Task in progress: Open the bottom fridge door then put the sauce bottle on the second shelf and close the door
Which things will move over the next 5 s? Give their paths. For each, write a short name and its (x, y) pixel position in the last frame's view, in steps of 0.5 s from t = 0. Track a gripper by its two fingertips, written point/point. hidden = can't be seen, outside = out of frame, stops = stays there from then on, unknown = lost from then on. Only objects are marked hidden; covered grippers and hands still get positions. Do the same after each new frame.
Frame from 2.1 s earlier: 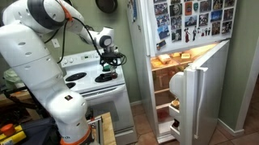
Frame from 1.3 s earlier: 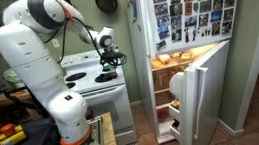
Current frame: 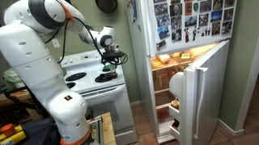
red sauce bottle with white cap: (114, 72) (114, 72) (114, 72) (114, 70) (113, 67) (117, 72) (119, 76) (124, 80) (134, 88) (143, 89) (146, 90)
gripper: (116, 66)/(106, 67) (116, 67)/(107, 68) (115, 69)/(109, 69) (115, 66)/(109, 67) (114, 60)/(108, 62) (120, 67)/(113, 68) (121, 69)/(114, 71) (125, 72)/(119, 73) (134, 82)/(127, 82) (145, 84)/(138, 85) (145, 85)/(139, 86)

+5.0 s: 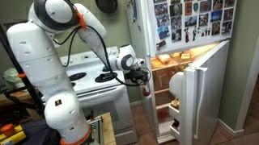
red sauce bottle with white cap: (146, 90) (155, 90) (163, 90) (167, 92) (169, 92) (172, 93) (174, 96) (175, 96) hidden hidden hidden
gripper: (145, 85)/(139, 86) (155, 84)/(148, 85) (161, 84)/(155, 86) (165, 86)/(159, 88) (169, 87)/(163, 89) (172, 88)/(166, 90) (175, 90)/(169, 91) (178, 92)/(172, 93) (179, 93)/(172, 93) (182, 93)/(173, 94) (182, 93)/(172, 94)

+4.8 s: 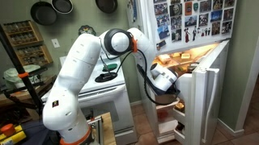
gripper: (184, 93)/(174, 94) (177, 94)/(167, 95) (174, 91)/(163, 92) (170, 90)/(160, 89) (169, 87)/(159, 87) (164, 78)/(153, 78) (167, 74)/(155, 74) (174, 68)/(161, 68) (176, 66)/(163, 67) (198, 56)/(182, 58) (221, 57)/(200, 59)

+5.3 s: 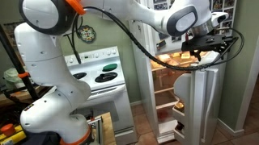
white fridge door: (206, 101) (206, 101) (206, 101) (205, 101) (200, 100) (194, 97) (191, 94) (189, 92) stops
gripper: (223, 59)/(201, 61) (221, 61)/(200, 61) (212, 66)/(192, 63) (208, 70)/(190, 66) (191, 68)/(176, 61) (173, 62)/(162, 53) (175, 60)/(163, 52) (170, 60)/(159, 53) (164, 61)/(153, 57) (165, 60)/(154, 56) (172, 50)/(158, 48)

